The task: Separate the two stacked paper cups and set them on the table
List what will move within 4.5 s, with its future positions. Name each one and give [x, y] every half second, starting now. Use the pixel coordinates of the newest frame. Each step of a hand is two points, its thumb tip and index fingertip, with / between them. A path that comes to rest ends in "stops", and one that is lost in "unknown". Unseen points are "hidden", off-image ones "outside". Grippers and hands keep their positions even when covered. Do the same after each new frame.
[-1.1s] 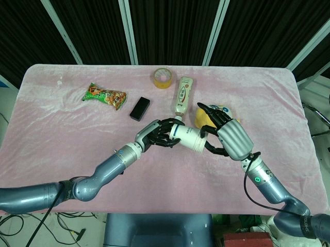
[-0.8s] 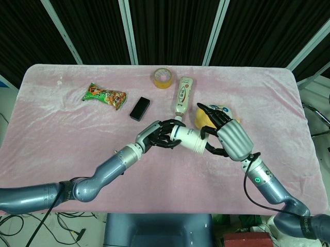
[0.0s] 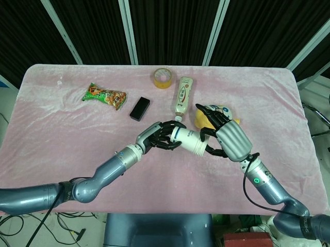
white paper cup: [188, 139] [181, 134] [164, 132] [140, 135] [129, 141] [132, 146] [136, 148] stops
white paper cup: [192, 142] [199, 142] [214, 138] [228, 153] [234, 164] [229, 169] [226, 168] stops
left robot hand: [181, 143]/[186, 128] [174, 137]/[178, 121] [156, 135]/[160, 119] [136, 140]/[141, 124] [125, 147]/[132, 130] [122, 151]/[130, 132] [122, 152]/[133, 128] [121, 150]/[132, 123] [91, 153]/[99, 121] [53, 171]/[54, 138]
right robot hand: [205, 147]/[203, 140] [211, 146]/[210, 140] [229, 142]/[227, 135] [238, 152]/[236, 146] [239, 159]/[237, 155] [230, 163]/[229, 158] [226, 163]/[222, 157] [236, 158]/[227, 133] [288, 152]/[295, 125] [309, 176]/[320, 148]

